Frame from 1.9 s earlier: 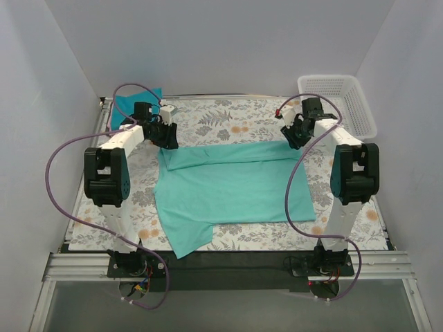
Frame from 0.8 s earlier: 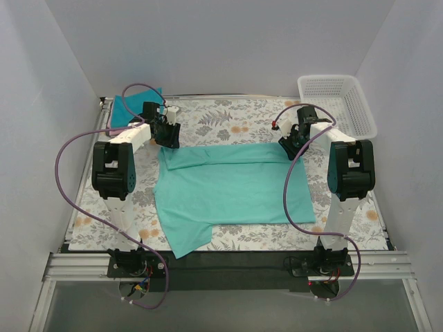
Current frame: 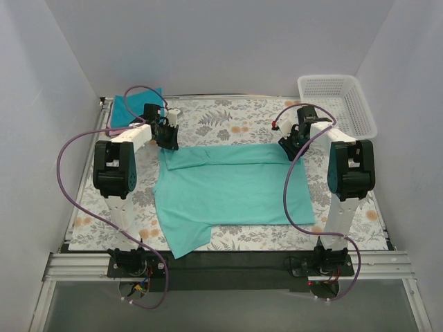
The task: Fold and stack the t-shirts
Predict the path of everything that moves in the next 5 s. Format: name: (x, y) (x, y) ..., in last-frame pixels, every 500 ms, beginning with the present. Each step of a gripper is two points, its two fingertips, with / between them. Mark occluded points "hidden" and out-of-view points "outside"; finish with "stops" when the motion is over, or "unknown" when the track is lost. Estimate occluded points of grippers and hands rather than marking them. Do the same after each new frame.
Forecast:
turquoise t-shirt: (228, 191) (228, 191) (228, 192) (228, 192) (228, 192) (228, 192) (227, 181) (226, 177) stops
robot's left gripper: (178, 148)/(179, 149) (178, 155)/(179, 156) (182, 186)/(183, 186) (182, 182)/(185, 184) (180, 174)/(184, 176) (170, 174)/(174, 176) (173, 162)/(178, 163) (176, 145)/(182, 147) (170, 167)/(176, 173) (165, 201)/(170, 207) (162, 205)/(167, 212)
robot's right gripper: (290, 160)/(294, 155) (291, 160)/(296, 155) (294, 165)/(298, 160) (295, 157)/(299, 151) (292, 165)/(296, 160) (295, 161)/(299, 155) (288, 158)/(292, 153) (284, 146)/(292, 137) (291, 181)/(298, 169) (299, 218)/(303, 206) (301, 209)/(302, 205)

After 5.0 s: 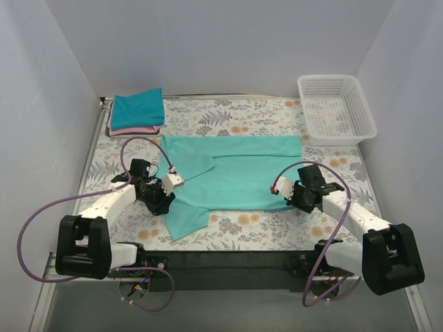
turquoise t-shirt: (226, 176) (225, 183) (224, 185) (225, 177) (227, 171) stops
robot's left gripper: (165, 206)/(168, 212) (165, 213)/(165, 215) (162, 214)/(163, 215) (162, 189)/(163, 190) (165, 175)/(166, 176) (165, 174)/(166, 175) (166, 170)/(167, 171) (165, 162)/(170, 167) (172, 186)/(177, 194) (175, 197)/(179, 204) (177, 191)/(178, 193)
robot's right gripper: (301, 205)/(302, 204) (303, 208)/(303, 207) (305, 215)/(305, 213) (303, 195)/(304, 194) (300, 177)/(300, 176) (297, 175)/(298, 174) (298, 175)/(298, 174) (296, 175)/(300, 166) (296, 168)/(298, 165) (296, 175)/(297, 172) (296, 174)/(297, 171)

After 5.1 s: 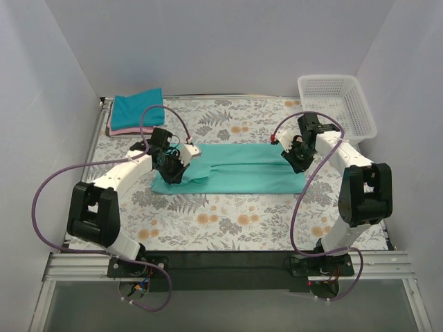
turquoise t-shirt: (228, 169) (228, 169) (228, 169) (229, 169) (230, 168) (234, 174) (237, 182) (236, 177) (234, 171) (230, 167) (226, 162)
robot's left gripper: (180, 181)/(181, 183) (180, 161)/(181, 162) (182, 152)/(183, 153) (188, 148)/(193, 151) (199, 164)/(201, 165) (196, 163)/(203, 165) (186, 160)/(193, 161) (183, 165)/(188, 166) (197, 132)/(203, 133) (199, 148)/(204, 148) (206, 138)/(210, 139)
robot's right gripper: (295, 173)/(297, 170) (295, 171)/(298, 166) (294, 172)/(297, 167) (289, 170)/(290, 167) (285, 171)/(286, 169) (287, 179)/(289, 177) (286, 186)/(287, 183) (289, 184)/(290, 183) (262, 210)/(263, 208) (261, 200)/(262, 198) (251, 198)/(252, 197)

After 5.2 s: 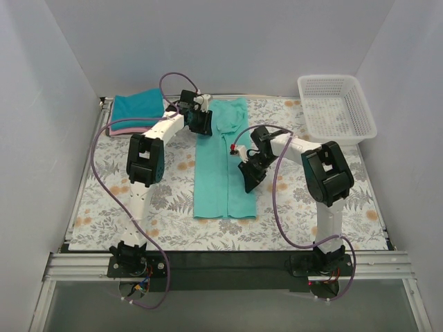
turquoise t-shirt: (224, 160) (224, 160) (224, 160) (224, 160) (224, 161) (222, 163) (222, 153) (220, 144) (220, 140) stops
robot's left gripper: (205, 134)/(211, 135) (191, 134)/(202, 141) (196, 207)/(199, 218) (205, 210)/(206, 222) (204, 216)/(204, 219) (202, 218)/(202, 220) (198, 184)/(198, 186) (198, 153)/(199, 154) (196, 140)/(197, 142) (190, 138)/(193, 142) (191, 138)/(198, 143)
robot's right gripper: (246, 192)/(248, 190) (249, 187)/(251, 178) (264, 217)/(262, 209) (259, 216)/(257, 209) (256, 214)/(255, 212) (259, 214)/(258, 213) (255, 183)/(255, 182) (250, 151)/(250, 150) (244, 138)/(244, 137) (246, 136)/(247, 127) (243, 145)/(245, 141)

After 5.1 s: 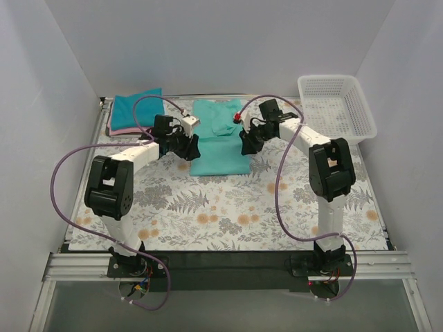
turquoise t-shirt: (219, 139) (221, 147) (226, 160) (226, 160) (225, 161) (224, 169) (220, 182) (218, 175) (218, 171) (218, 175) (218, 182)
robot's left gripper: (195, 151)/(201, 155) (197, 173)/(202, 176) (189, 185)/(195, 196) (198, 189)/(200, 201) (201, 192)/(201, 197) (198, 204)/(198, 206) (194, 210)/(194, 212) (188, 165)/(189, 166) (189, 155)/(194, 161) (193, 139)/(198, 145) (207, 184)/(210, 191)
robot's right gripper: (242, 154)/(243, 151) (245, 177)/(246, 175) (257, 195)/(260, 180) (253, 199)/(252, 187) (248, 199)/(247, 196) (249, 202)/(249, 200) (248, 198)/(248, 197) (244, 162)/(244, 161) (244, 161)/(244, 154) (237, 132)/(238, 129) (234, 163)/(235, 162)

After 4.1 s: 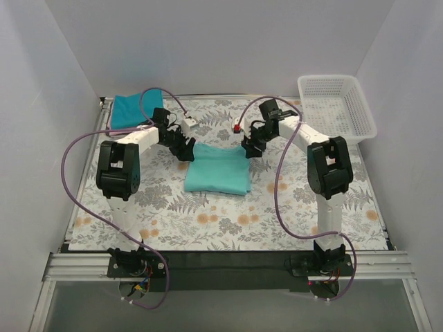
turquoise t-shirt: (218, 170) (218, 177) (218, 183) (217, 189) (217, 188) (216, 199) stops
robot's left gripper: (188, 152)/(194, 159) (199, 145)/(203, 152) (207, 188)/(209, 196) (214, 161)/(216, 173) (208, 173)/(208, 181) (212, 208)/(212, 215) (217, 173)/(219, 182) (217, 174)/(217, 182) (216, 179)/(216, 185) (218, 181)/(218, 188) (219, 184)/(219, 185)
robot's right gripper: (246, 157)/(247, 148) (235, 135)/(235, 133) (235, 170)/(236, 169) (229, 156)/(230, 154) (221, 165)/(222, 163) (219, 178)/(220, 177) (222, 172)/(223, 170) (226, 178)/(228, 176) (232, 178)/(233, 176) (227, 178)/(228, 176) (225, 180)/(226, 178)

